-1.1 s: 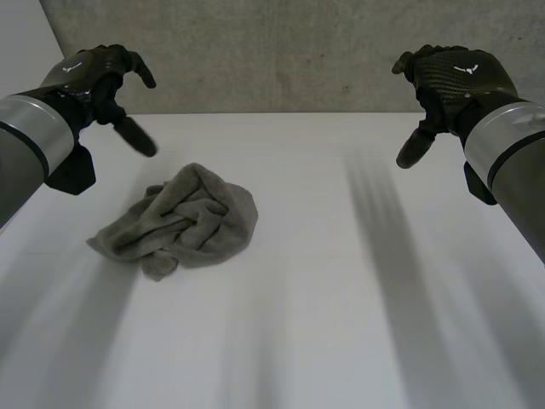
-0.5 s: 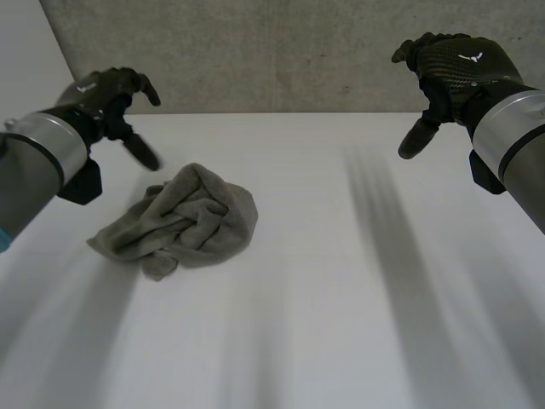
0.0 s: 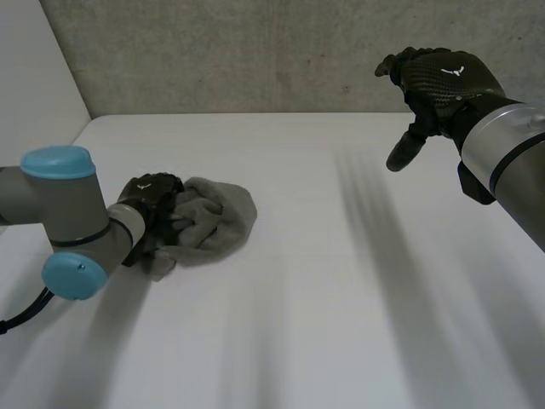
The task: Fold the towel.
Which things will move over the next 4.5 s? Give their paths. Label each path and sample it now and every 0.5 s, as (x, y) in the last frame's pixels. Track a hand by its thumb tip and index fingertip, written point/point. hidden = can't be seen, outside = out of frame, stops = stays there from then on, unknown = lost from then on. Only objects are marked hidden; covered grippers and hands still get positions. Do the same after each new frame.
gray towel: (187, 223) (237, 183) (295, 193) (290, 234) (290, 233) (293, 228) (290, 223) (286, 218) (277, 224) (263, 234)
left robot hand: (173, 238)/(181, 189) (232, 155)/(240, 112) (211, 175)/(212, 132) (171, 253)/(182, 203) (193, 272)/(214, 224) (227, 277)/(250, 227) (237, 264)/(258, 222) (219, 221)/(232, 192) (186, 203)/(199, 175) (150, 210)/(167, 176)
right robot hand: (392, 167)/(377, 74) (395, 169)/(378, 76) (390, 188)/(362, 99) (379, 258)/(337, 180) (378, 318)/(330, 253) (383, 294)/(344, 234) (373, 268)/(343, 220) (364, 224)/(342, 184) (369, 221)/(344, 180) (376, 255)/(344, 208)

